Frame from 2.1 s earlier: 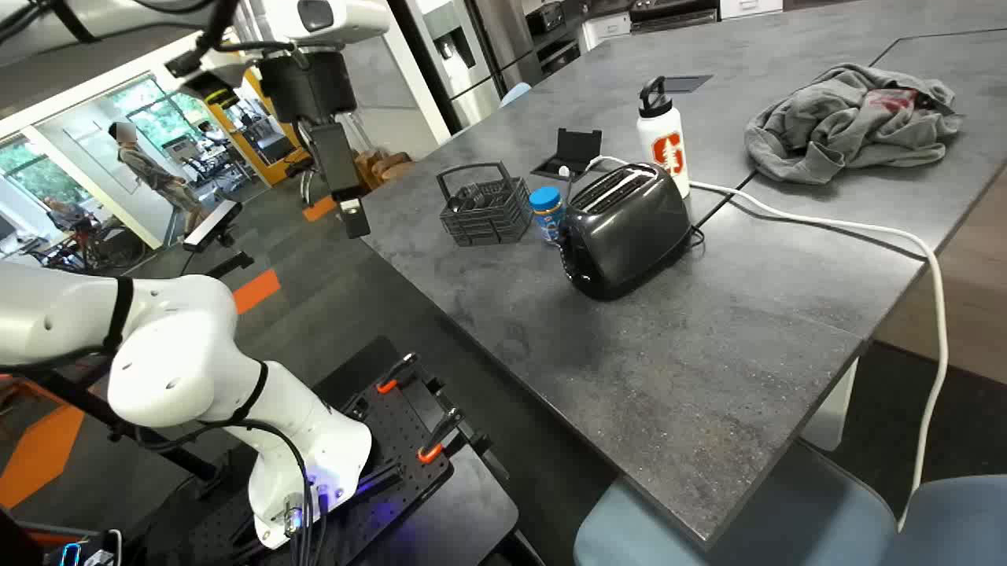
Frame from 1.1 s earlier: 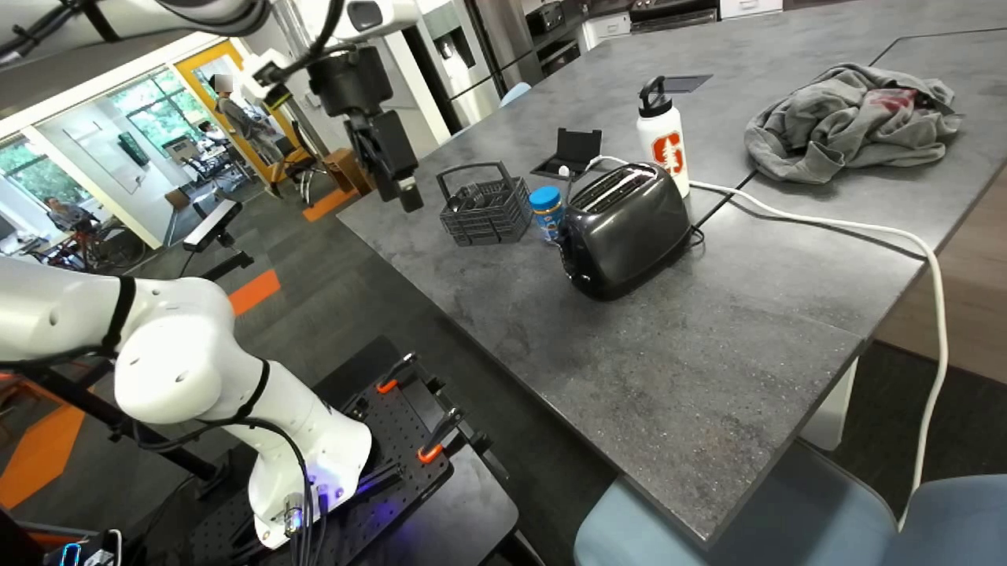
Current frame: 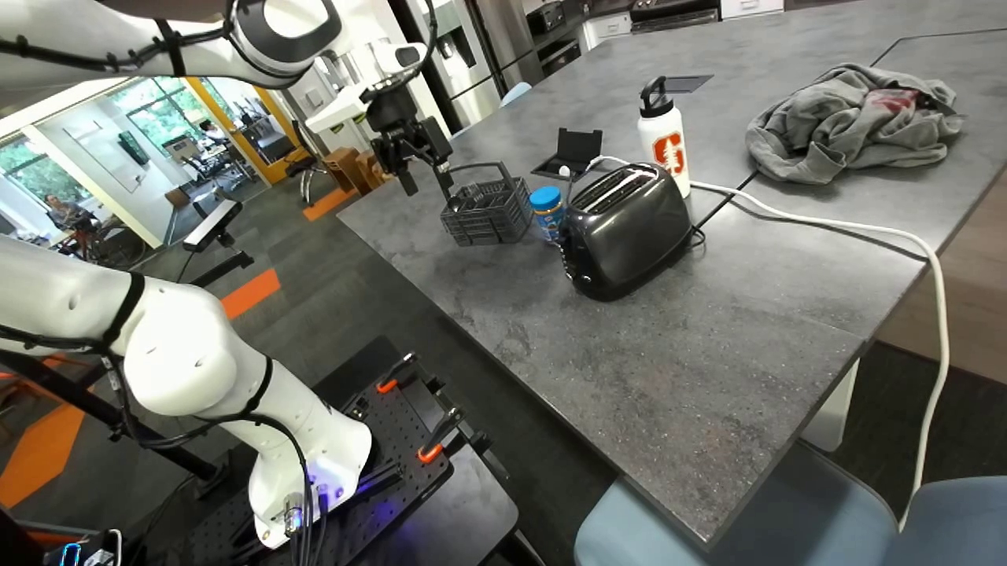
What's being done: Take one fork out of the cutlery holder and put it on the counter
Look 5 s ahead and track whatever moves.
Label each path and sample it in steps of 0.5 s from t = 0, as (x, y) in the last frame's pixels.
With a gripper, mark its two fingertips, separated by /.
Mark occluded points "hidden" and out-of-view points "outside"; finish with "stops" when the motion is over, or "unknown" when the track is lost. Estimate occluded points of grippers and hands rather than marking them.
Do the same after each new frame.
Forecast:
silver fork: (485, 214) (485, 214) (485, 214) (485, 214) (485, 214) (485, 214) (485, 214) (484, 213) (482, 211) (477, 203) (458, 186)
gripper: (449, 185)/(416, 192) (455, 179)/(423, 186) (464, 174)/(439, 180) (484, 176)/(460, 181) (480, 175)/(456, 180) (478, 179)/(455, 183) (478, 183)/(455, 187) (476, 187)/(461, 189) (475, 188)/(473, 188) (469, 183)/(468, 183) (447, 165)/(446, 165)

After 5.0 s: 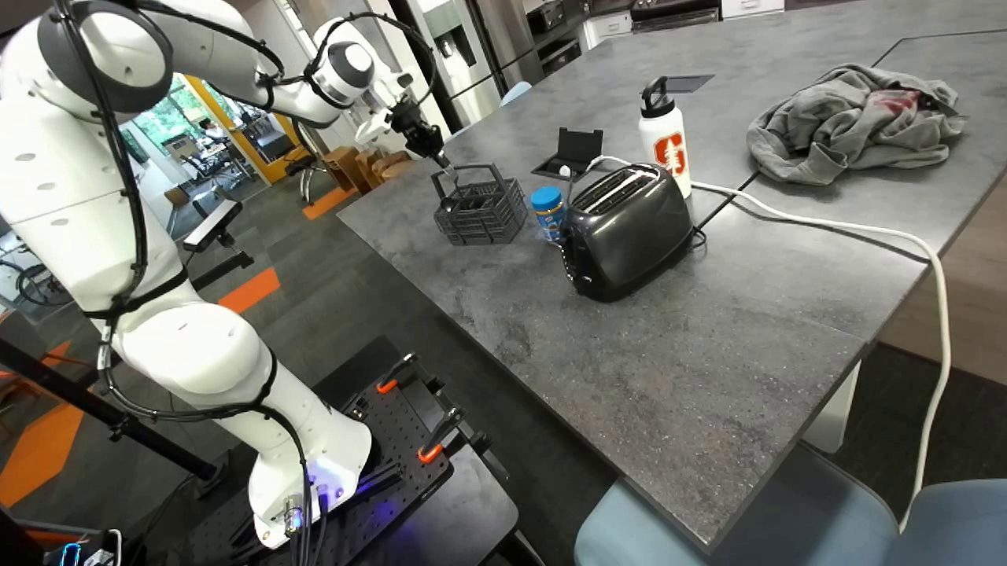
silver fork: (458, 186) (456, 190) (454, 194) (452, 199) (453, 206) (464, 218) (485, 243) (518, 271) (554, 291) (580, 302) (599, 317)
gripper: (447, 165)/(446, 165) (420, 143)/(419, 143) (431, 148)/(430, 148) (450, 182)/(449, 181) (449, 188)/(448, 188) (472, 197)/(471, 197) (488, 224)/(487, 223) (531, 261)/(530, 260) (552, 268)/(551, 267) (591, 289)/(589, 288) (614, 316)/(613, 315)

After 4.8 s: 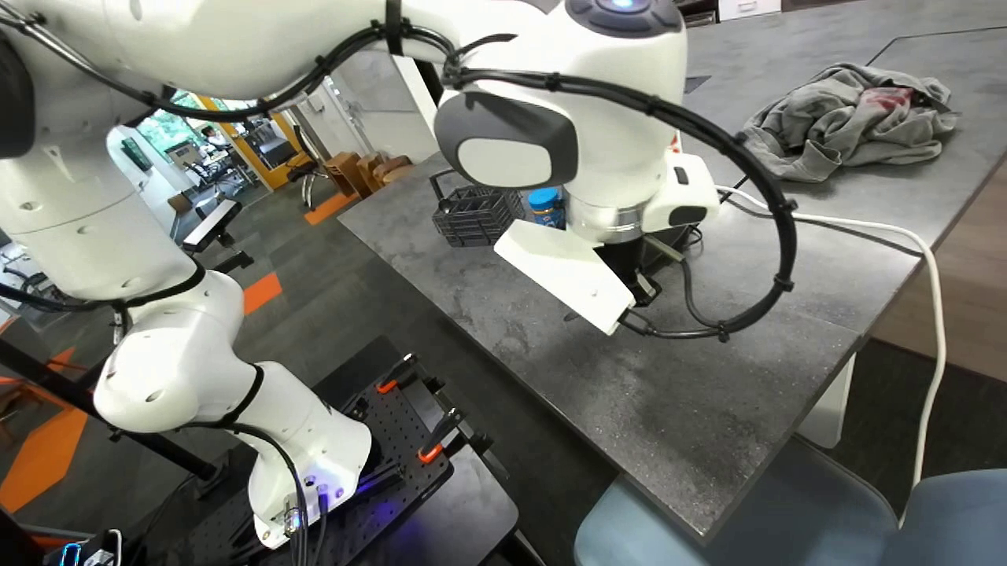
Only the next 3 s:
silver fork: (595, 308) (606, 329) (614, 343) (610, 351) (614, 356) stops
gripper: (608, 307)/(606, 306) (631, 326)/(629, 325) (643, 341)/(642, 339) (650, 356)/(643, 351) (685, 360)/(648, 330) (683, 294)/(626, 256) (618, 233)/(577, 208)

